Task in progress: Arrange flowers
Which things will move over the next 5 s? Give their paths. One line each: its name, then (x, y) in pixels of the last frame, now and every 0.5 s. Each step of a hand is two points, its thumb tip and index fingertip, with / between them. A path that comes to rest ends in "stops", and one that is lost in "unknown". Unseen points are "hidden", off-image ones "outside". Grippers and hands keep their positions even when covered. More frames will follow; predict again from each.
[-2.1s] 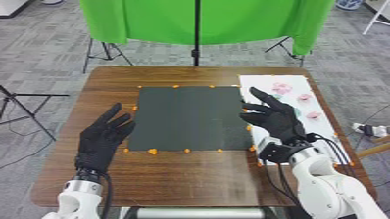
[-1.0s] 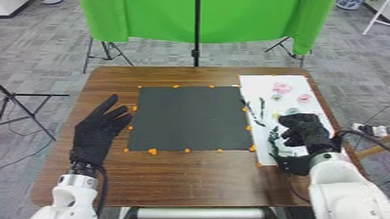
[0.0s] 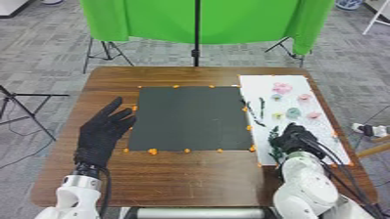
green leafy sprig: (275, 146) hidden hidden (250, 135) (216, 135) (175, 134) (165, 133) (163, 133) (161, 134) (159, 134) (158, 133)
left hand: (135, 118)/(120, 98) (133, 118)/(118, 97) (131, 115)/(115, 94) (128, 111)/(113, 90) (133, 102)/(118, 80) (141, 93)/(126, 70) (144, 85)/(130, 61) (146, 78)/(132, 54) (141, 79)/(126, 53) (136, 85)/(121, 59) (135, 93)/(120, 69)
right hand: (271, 142)/(283, 135) (264, 145)/(273, 138) (260, 140)/(267, 135) (249, 126)/(256, 121) (213, 124)/(217, 118) (171, 125)/(172, 117) (161, 124)/(162, 117) (158, 123)/(161, 116) (156, 122)/(161, 114) (155, 127)/(161, 117) (155, 139)/(159, 127)

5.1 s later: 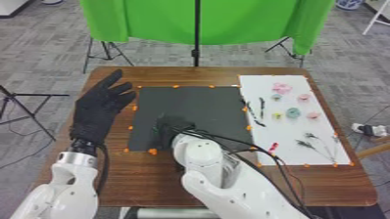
thin branched stem with buds: (320, 147) (320, 147) hidden (320, 147) (320, 147) (313, 142) (263, 128) (208, 130) (191, 135) stops
left hand: (135, 94)/(120, 71) (129, 97)/(113, 75) (118, 106)/(101, 84) (117, 109)/(100, 88) (117, 111)/(100, 90) (118, 111)/(100, 90) (118, 112)/(100, 90) (119, 111)/(102, 90) (120, 109)/(103, 88) (122, 109)/(106, 87) (124, 108)/(109, 87)
right hand: (155, 141)/(159, 129) (156, 144)/(164, 130) (249, 113)/(263, 104) (299, 128)/(313, 121) (315, 144)/(325, 138) (311, 142)/(319, 137) (265, 129)/(271, 123) (210, 129)/(214, 121) (188, 133)/(192, 126) (184, 133)/(188, 125) (180, 133)/(184, 125)

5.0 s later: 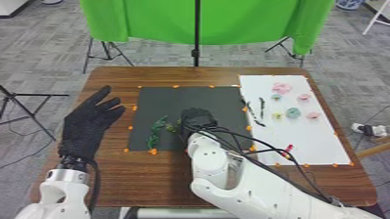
dark green forked twig: (254, 112) (254, 112) (254, 112) (254, 112) (254, 112) (251, 108) (243, 110) (226, 134) (223, 135) stops
right hand: (180, 133)/(184, 125) (211, 119)/(218, 112) (242, 104)/(252, 99) (246, 107)/(255, 103) (248, 110)/(254, 106) (246, 104)/(253, 99) (241, 104)/(248, 99) (224, 130)/(230, 124) (218, 133)/(224, 126) (223, 121)/(236, 112) (253, 107)/(264, 96)

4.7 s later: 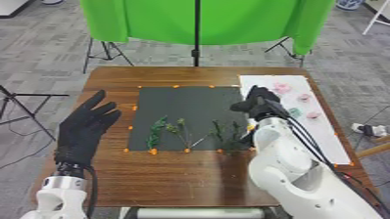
left hand: (120, 113)/(104, 91) (121, 109)/(105, 88) (121, 107)/(105, 85) (122, 107)/(106, 86) (123, 102)/(107, 79) (129, 89)/(113, 65) (136, 80)/(121, 56) (137, 78)/(122, 53) (129, 87)/(114, 63) (121, 101)/(104, 79) (121, 105)/(104, 83)
right hand: (231, 108)/(249, 96) (267, 107)/(275, 96) (271, 121)/(277, 113) (265, 113)/(271, 107) (228, 111)/(231, 105) (160, 121)/(158, 113) (134, 130)/(130, 121) (136, 131)/(133, 119) (146, 123)/(149, 107) (196, 107)/(203, 92) (256, 97)/(260, 85)

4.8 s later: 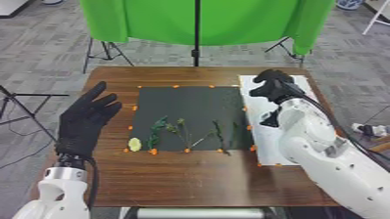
left hand: (121, 105)/(104, 83) (121, 104)/(104, 83) (121, 104)/(105, 83) (122, 104)/(106, 83) (128, 90)/(112, 68) (134, 79)/(118, 56) (139, 76)/(124, 52) (144, 72)/(129, 48) (128, 87)/(113, 63) (121, 98)/(105, 76) (121, 106)/(104, 85)
right hand: (250, 93)/(254, 80) (265, 102)/(269, 92) (279, 111)/(285, 105) (264, 111)/(268, 104) (201, 108)/(202, 101) (167, 109)/(167, 101) (164, 111)/(165, 103) (160, 113)/(163, 104) (155, 110)/(161, 93) (215, 88)/(222, 75) (276, 100)/(287, 89)

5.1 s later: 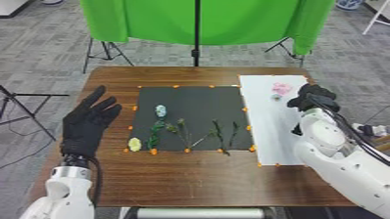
small pink flower: hidden hidden hidden hidden (219, 100) (177, 108) hidden (167, 125) stops
left hand: (121, 107)/(104, 87) (124, 109)/(108, 90) (127, 111)/(111, 92) (126, 111)/(109, 92) (123, 111)/(106, 92) (125, 110)/(108, 91) (126, 108)/(111, 88) (127, 108)/(111, 89) (127, 111)/(111, 92) (126, 112)/(109, 93) (125, 113)/(108, 94)
right hand: (288, 105)/(299, 94) (297, 111)/(306, 103) (303, 115)/(310, 110) (283, 109)/(288, 103) (219, 103)/(222, 96) (175, 113)/(176, 105) (168, 123)/(169, 113) (166, 126)/(167, 113) (177, 121)/(180, 106) (226, 103)/(233, 90) (275, 85)/(286, 75)

